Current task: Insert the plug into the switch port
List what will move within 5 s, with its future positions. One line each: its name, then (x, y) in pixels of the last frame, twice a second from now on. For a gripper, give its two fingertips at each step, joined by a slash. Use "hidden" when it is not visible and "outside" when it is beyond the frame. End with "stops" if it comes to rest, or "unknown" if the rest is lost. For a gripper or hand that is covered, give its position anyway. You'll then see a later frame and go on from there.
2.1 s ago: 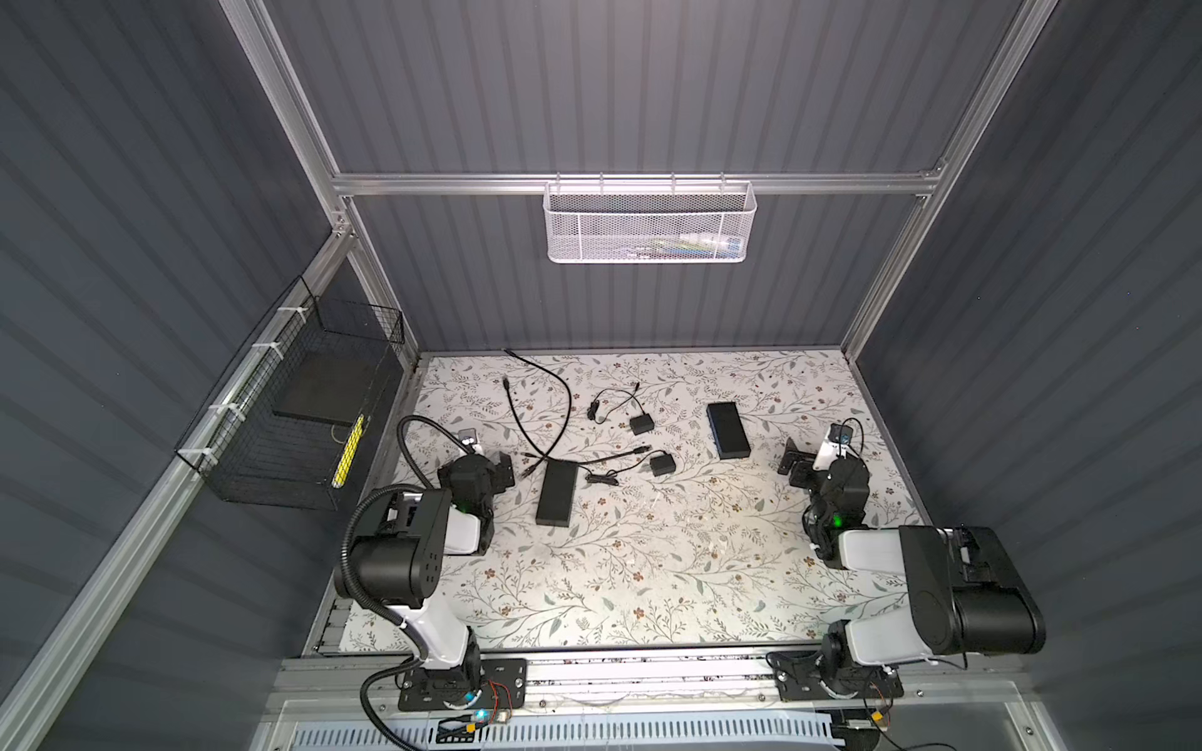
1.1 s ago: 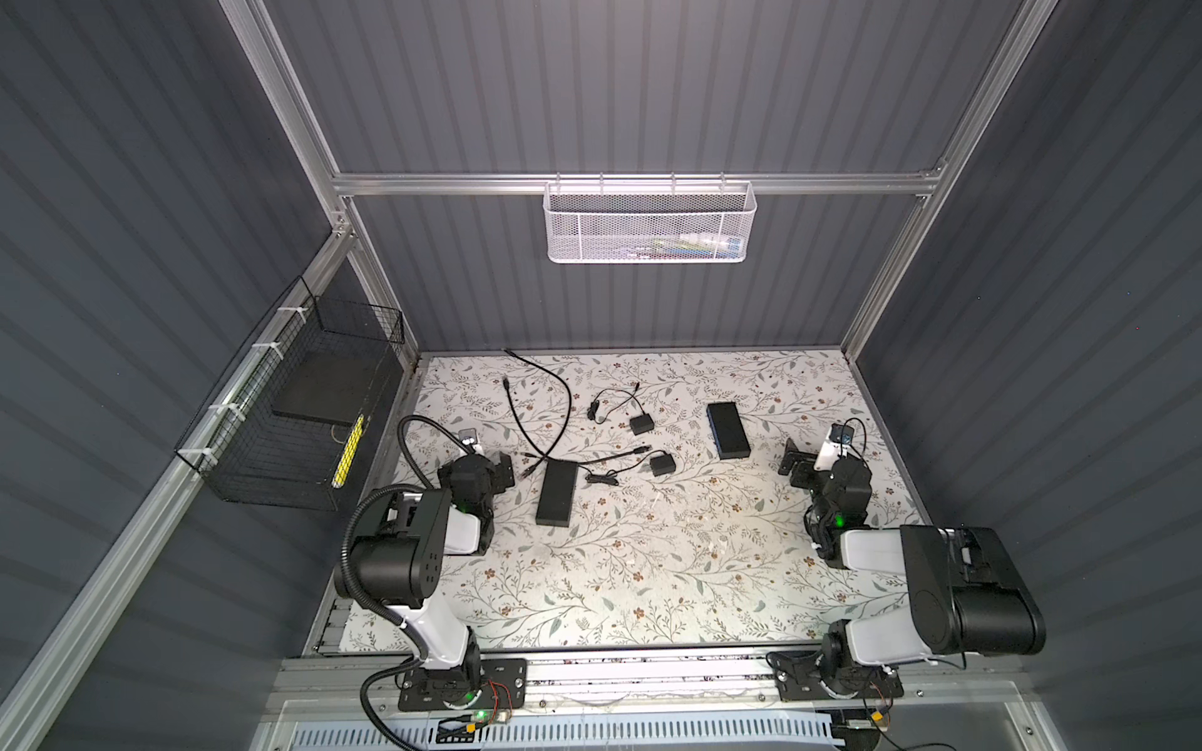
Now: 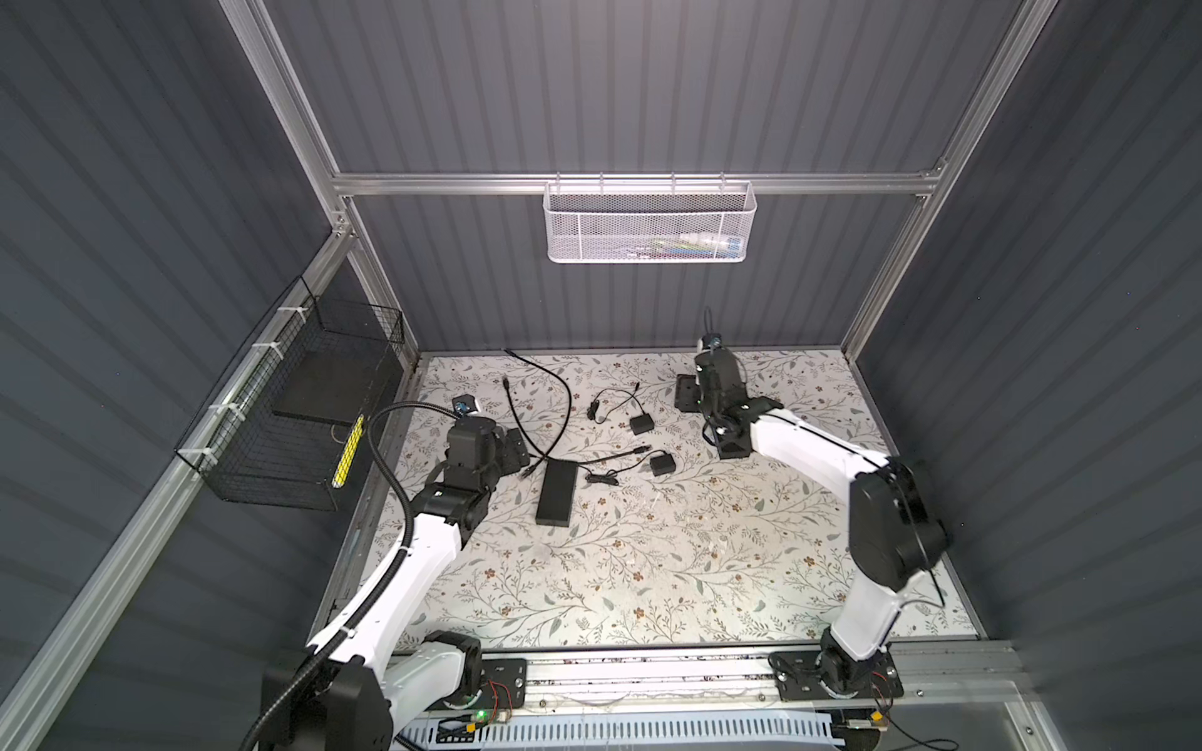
black power adapter with cable and plug: (639, 467) (639, 467) (639, 467) (639, 467) (639, 467) (639, 467) (631, 462) (656, 466) (707, 478) (785, 494) (797, 494)
robot's left gripper: (475, 447)/(516, 435) (459, 472)/(499, 454) (435, 486)/(471, 462) (433, 490)/(468, 465) (435, 491)/(469, 466) (435, 492)/(470, 467) (432, 484)/(467, 461) (445, 466)/(477, 447) (523, 451)/(556, 444) (565, 443)/(598, 442) (582, 446)/(615, 446)
robot's right gripper: (677, 383)/(705, 383) (579, 406)/(597, 396) (539, 457)/(548, 446) (530, 462)/(537, 453) (523, 461)/(532, 453) (525, 459)/(527, 457) (526, 415)/(528, 413) (586, 399)/(588, 398) (760, 401)/(763, 400) (818, 389)/(822, 388) (763, 397)/(766, 396)

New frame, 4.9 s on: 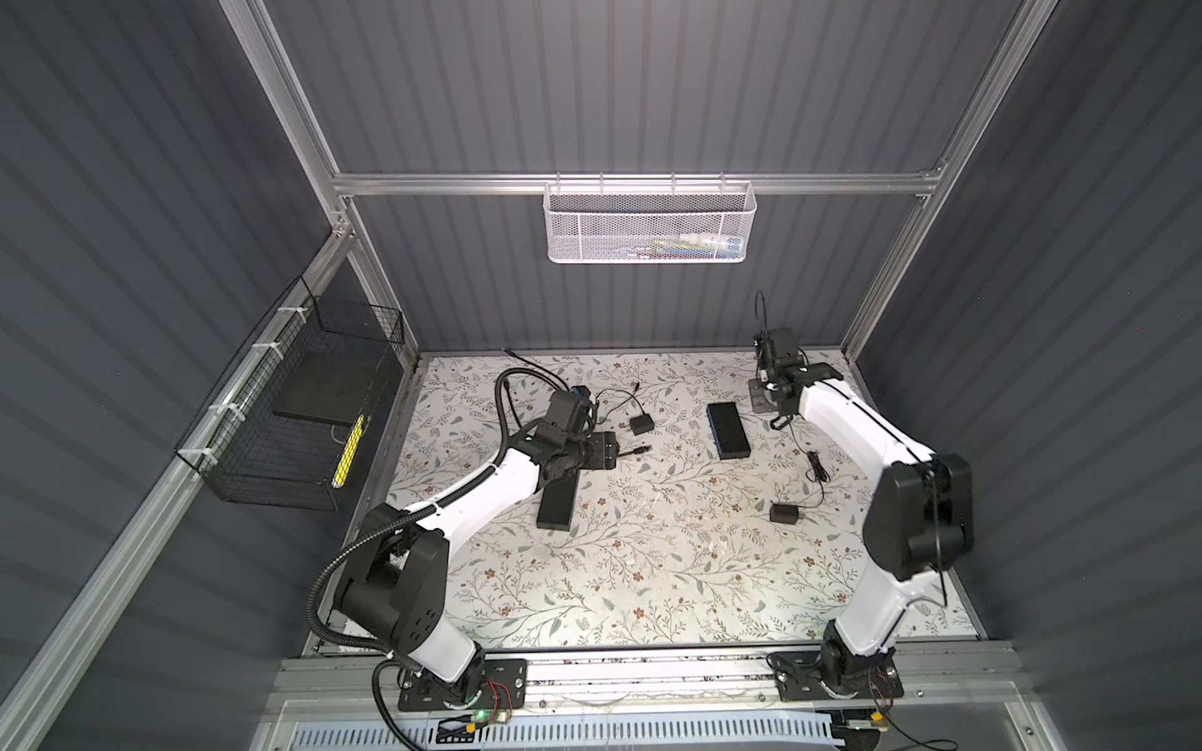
black network switch with blue ports: (727, 430) (727, 430) (727, 430) (727, 430) (727, 430) (717, 452) (704, 488) stops
robot's right gripper: (772, 395)/(775, 394) (761, 420)/(771, 419) (743, 403)/(764, 402) (712, 415)/(743, 414) (708, 430)/(737, 426) (700, 455)/(725, 447) (691, 491)/(721, 478) (772, 439)/(803, 437) (797, 438)/(822, 436) (803, 446)/(804, 446) (748, 445)/(749, 445)

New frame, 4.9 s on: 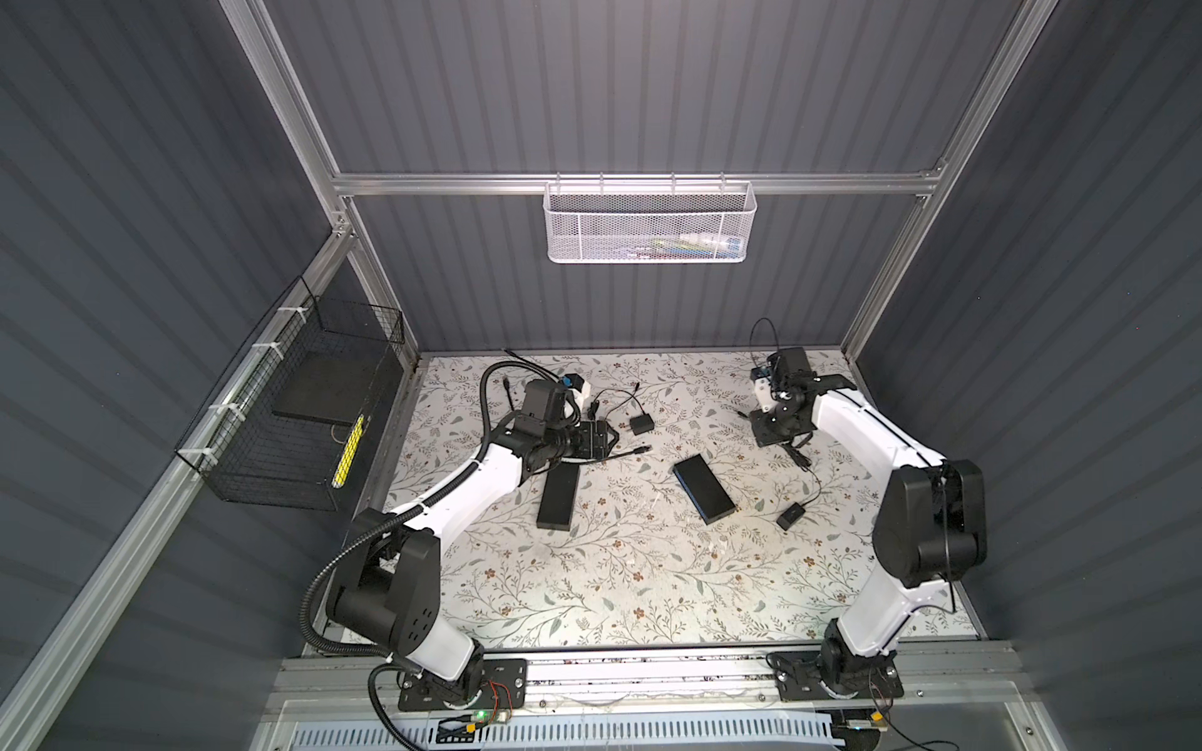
black power adapter with cable and plug: (794, 492) (775, 503) (762, 507) stops
robot's left gripper: (587, 436)/(618, 437) (627, 449)/(651, 442) (645, 437)/(660, 430) (650, 438)/(659, 434) (648, 437)/(656, 433) (647, 433)/(650, 431) (647, 431)/(649, 430) (647, 433)/(648, 432) (646, 438)/(647, 437) (646, 439)/(647, 438) (624, 427)/(639, 419)
robot's right gripper: (763, 436)/(763, 436) (707, 467)/(707, 467) (682, 468)/(682, 468) (678, 463)/(678, 463) (678, 462)/(679, 462) (676, 464)/(676, 464) (675, 464)/(676, 464) (664, 460)/(676, 452) (647, 454)/(656, 448) (648, 451)/(650, 450) (685, 465)/(687, 464)

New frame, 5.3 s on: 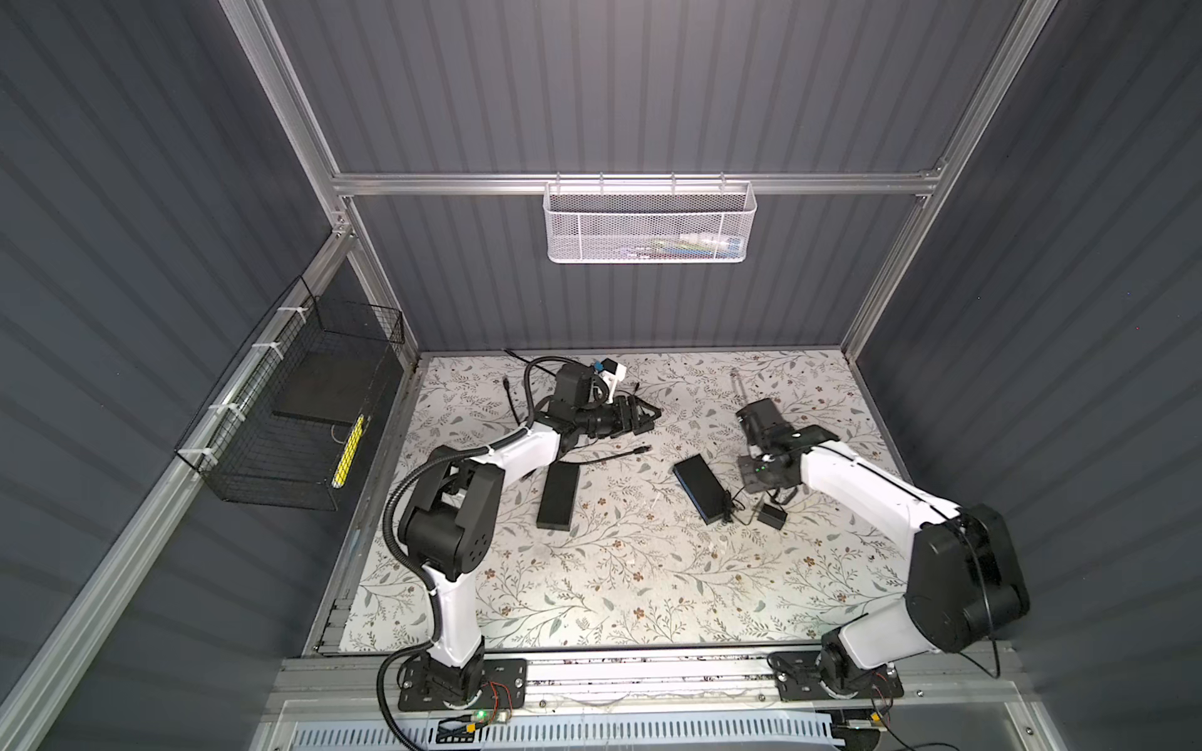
black power adapter with cable and plug: (755, 511) (761, 525) (766, 539) (772, 554) (780, 546) (784, 534) (784, 531) (778, 532) (771, 533) stops
robot's left gripper: (644, 419)/(659, 413) (645, 431)/(661, 426) (648, 437)/(665, 433) (656, 434)/(672, 433) (668, 445)/(684, 444) (671, 449)/(687, 449) (655, 447)/(672, 447) (652, 461)/(667, 461) (664, 477)/(675, 475) (674, 482)/(680, 481) (678, 486)/(682, 485)
robot's right gripper: (764, 475)/(767, 474) (826, 437)/(829, 436) (741, 496)/(743, 495) (725, 537)/(728, 537) (726, 530)/(728, 530) (725, 517)/(727, 517) (724, 502)/(727, 502) (699, 512)/(702, 511) (691, 511)/(693, 510) (681, 501)/(683, 499) (679, 496)/(682, 494)

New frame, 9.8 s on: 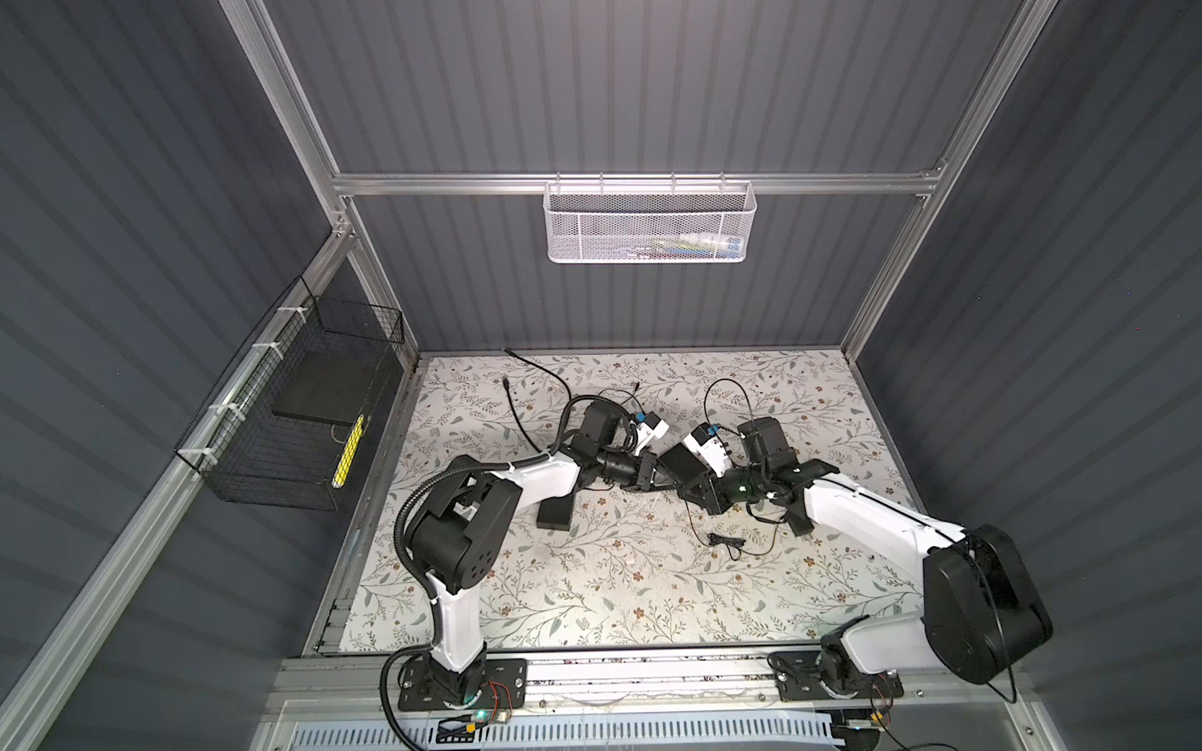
black power adapter with cable and plug: (766, 528) (776, 531) (782, 532) (788, 533) stops
robot's left gripper: (681, 485)/(682, 485) (658, 457)/(667, 455) (653, 453)/(664, 450) (659, 453)/(670, 451) (666, 459)/(677, 458) (665, 447)/(678, 447) (666, 448)/(679, 448) (669, 448)/(682, 449) stops
robot's right gripper: (680, 494)/(681, 494) (708, 507)/(710, 506) (729, 523)/(731, 522) (721, 511)/(722, 510) stops

